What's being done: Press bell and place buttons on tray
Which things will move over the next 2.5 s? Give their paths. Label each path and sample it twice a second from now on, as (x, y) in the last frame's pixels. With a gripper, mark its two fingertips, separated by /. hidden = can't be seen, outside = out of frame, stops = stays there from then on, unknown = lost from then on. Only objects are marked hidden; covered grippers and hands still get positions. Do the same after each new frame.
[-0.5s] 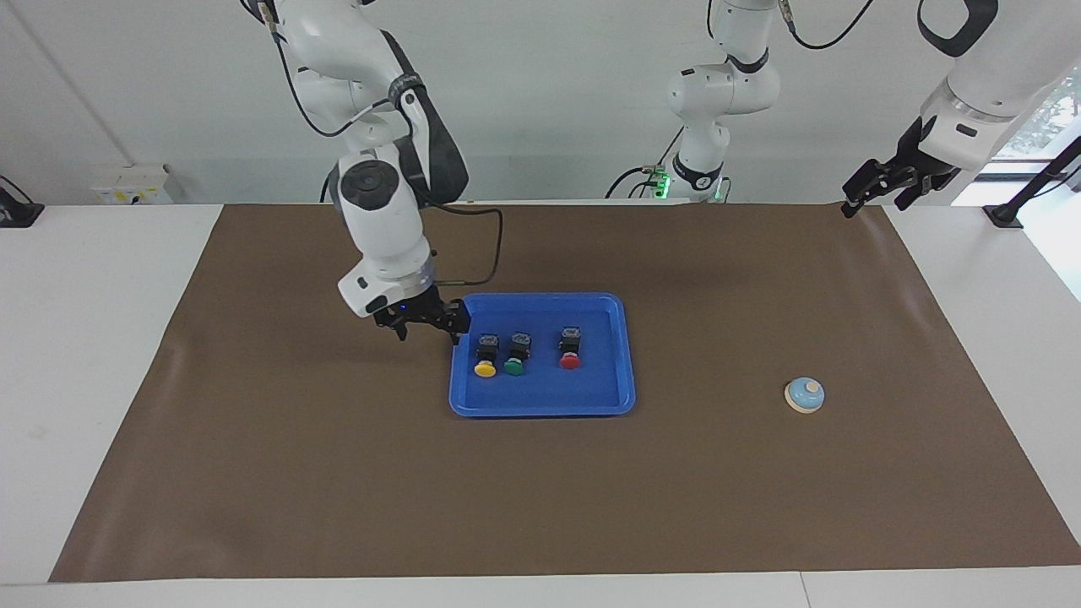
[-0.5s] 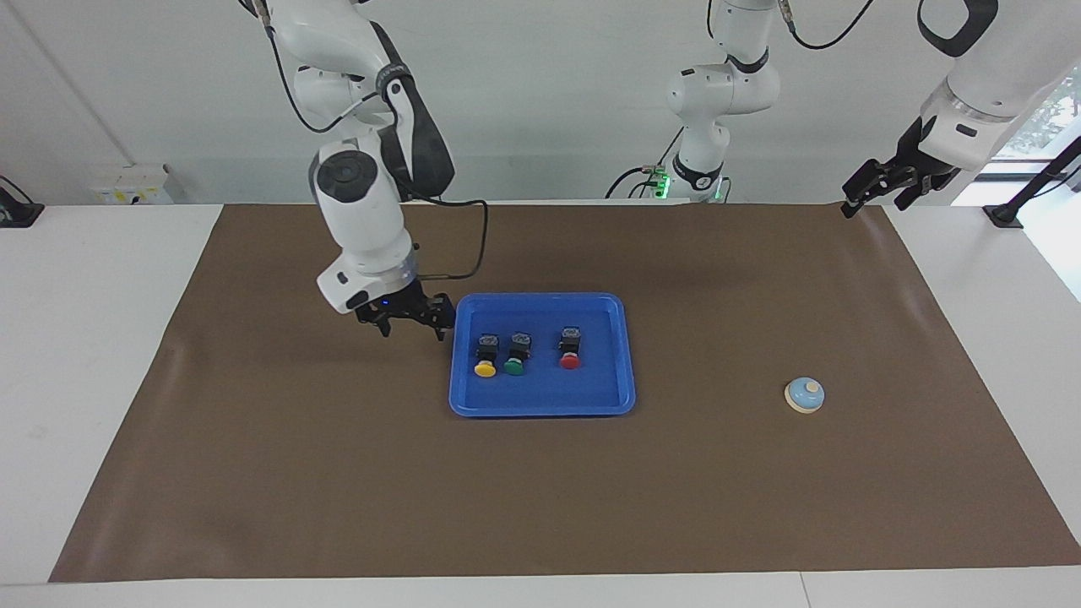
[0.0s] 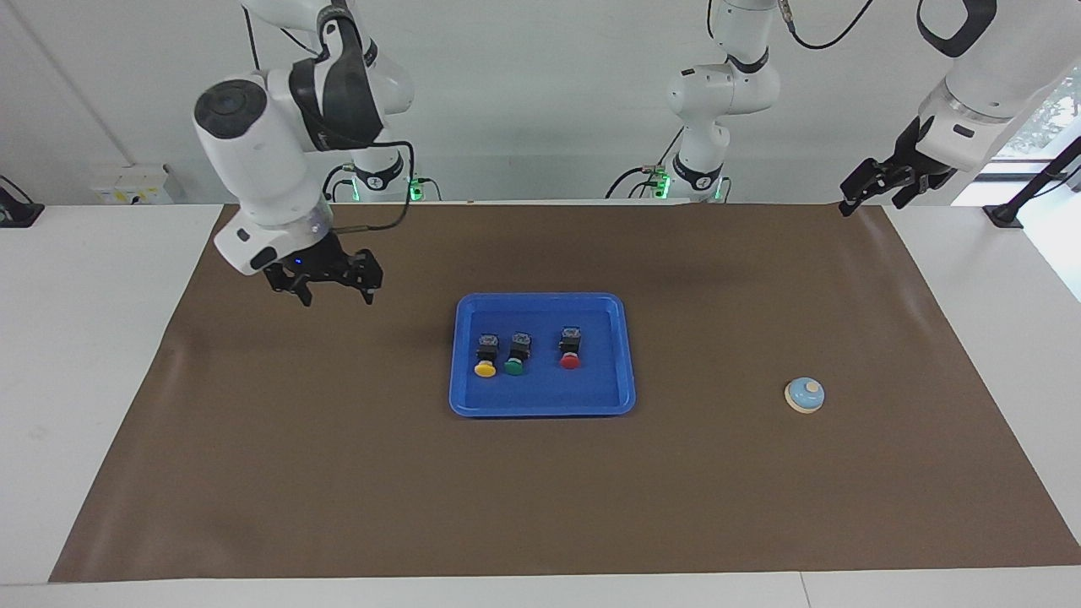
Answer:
robot's right gripper: (269, 277)/(328, 274) (239, 214)/(300, 212) (237, 201)/(299, 200) (238, 219)/(298, 217) (229, 213)/(289, 212) (220, 212)/(281, 212)

